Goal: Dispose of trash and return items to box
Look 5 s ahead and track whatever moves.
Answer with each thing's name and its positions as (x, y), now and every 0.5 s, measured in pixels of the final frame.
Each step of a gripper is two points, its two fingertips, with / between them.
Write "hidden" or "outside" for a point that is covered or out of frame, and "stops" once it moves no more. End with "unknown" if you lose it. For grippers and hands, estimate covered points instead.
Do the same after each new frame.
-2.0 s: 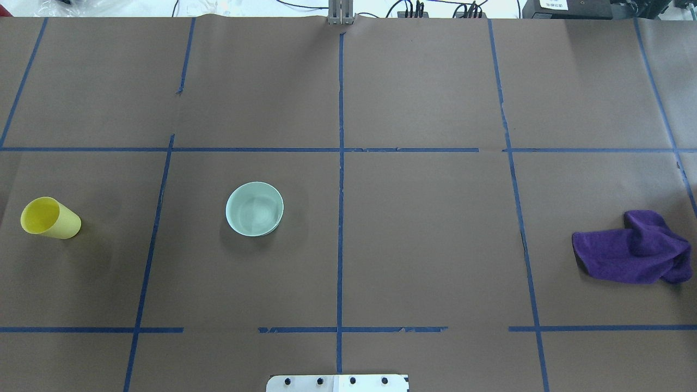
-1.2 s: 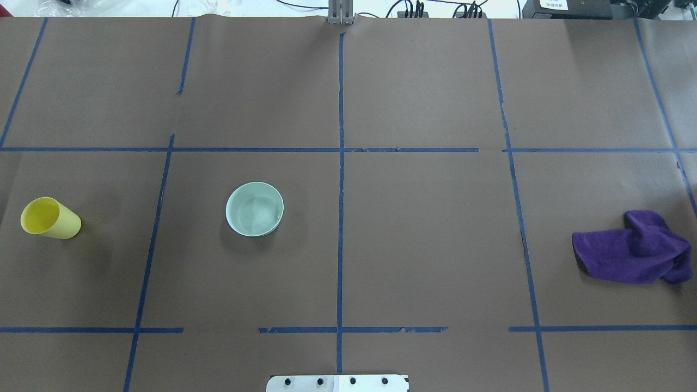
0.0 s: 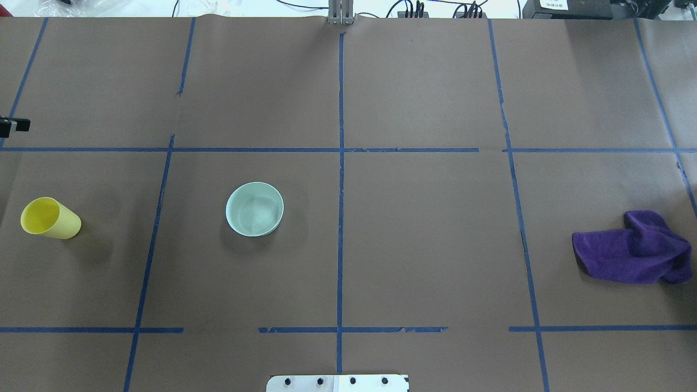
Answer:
yellow cup: (50, 218) (50, 218) (50, 218) (50, 218) (24, 203) (0, 188) hidden hidden hidden hidden hidden
left gripper: (29, 123)/(28, 128) (9, 171)/(9, 176) (27, 194)/(21, 200) (48, 214)/(36, 221) outside outside outside outside outside outside outside
right gripper: outside outside outside outside outside outside outside (692, 147)/(693, 152) (685, 147)/(687, 154) (638, 161)/(639, 166) (621, 207)/(623, 213)

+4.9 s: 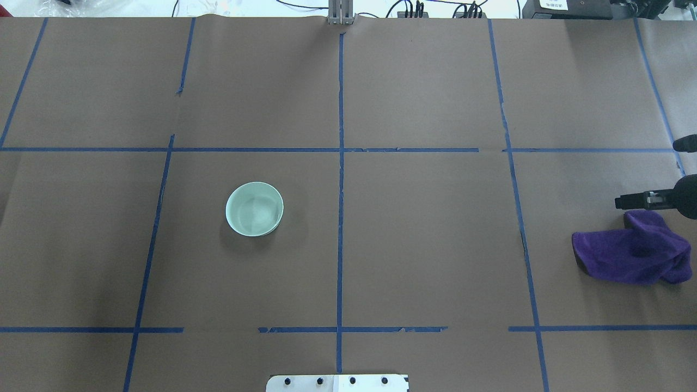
left gripper: outside outside outside outside outside outside outside outside outside (172, 146)/(165, 141) (213, 181)/(202, 180)
right gripper: (616, 200)/(617, 206) (645, 245)/(652, 252) (647, 254)/(652, 260) (651, 247)/(655, 253) outside outside outside outside outside outside outside

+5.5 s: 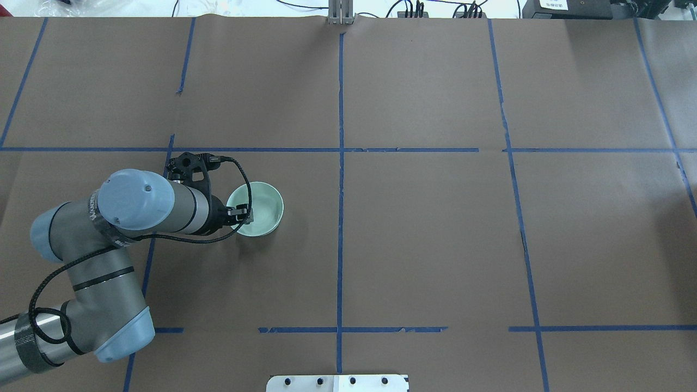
pale green bowl: (255, 209) (254, 203) (207, 155) (86, 96) hidden hidden hidden hidden hidden hidden hidden
left gripper: (252, 215)/(237, 217) (242, 201)/(233, 204) (188, 144)/(182, 148) (62, 78)/(55, 83) outside outside outside outside outside outside outside

